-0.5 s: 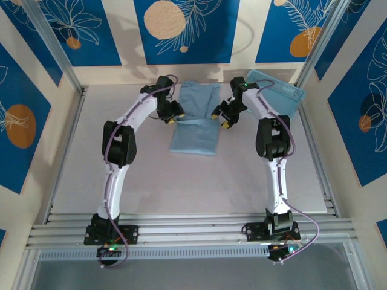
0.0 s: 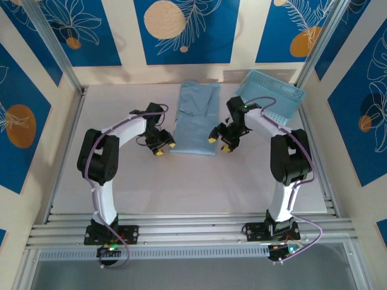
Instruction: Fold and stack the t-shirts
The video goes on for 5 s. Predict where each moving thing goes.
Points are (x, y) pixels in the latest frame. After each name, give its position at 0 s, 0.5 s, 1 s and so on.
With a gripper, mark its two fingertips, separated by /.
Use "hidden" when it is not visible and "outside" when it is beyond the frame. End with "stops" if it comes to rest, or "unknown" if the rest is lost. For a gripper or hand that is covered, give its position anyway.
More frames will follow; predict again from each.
blue t-shirt: (196, 120) (196, 121) (196, 122) (195, 139) (194, 151) (193, 148) (191, 142) (190, 136) (189, 133) (189, 133) (169, 122)
robot's left gripper: (163, 152)/(172, 146) (171, 151)/(174, 149) (176, 152)/(176, 152) (178, 170)/(178, 170) (179, 175)/(179, 175) (174, 149)/(174, 149) (166, 126)/(166, 126) (156, 127)/(164, 120) (185, 159)/(192, 149) (207, 154)/(210, 142) (192, 135)/(193, 133)
robot's right gripper: (212, 141)/(222, 148) (208, 149)/(217, 156) (213, 150)/(213, 150) (217, 161)/(218, 162) (216, 167)/(216, 168) (214, 139)/(214, 140) (202, 115)/(203, 116) (205, 106)/(212, 115) (220, 125)/(228, 133) (222, 131)/(230, 138) (225, 131)/(232, 139)

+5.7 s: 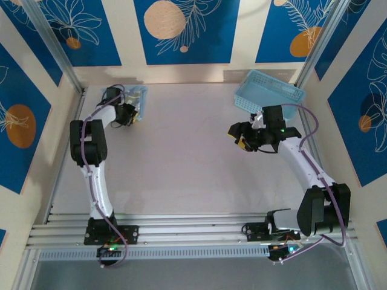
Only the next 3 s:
robot's left gripper: (136, 118)/(137, 116) (128, 119)/(137, 103) (106, 143)/(122, 127) (98, 161)/(120, 155) (108, 143)/(129, 141) (110, 142)/(131, 141) (111, 141)/(132, 141)
robot's right gripper: (228, 134)/(236, 141) (233, 128)/(242, 138) (249, 127)/(264, 142) (253, 150)/(274, 155) (254, 140)/(274, 144) (247, 135)/(267, 136) (247, 133)/(267, 134)

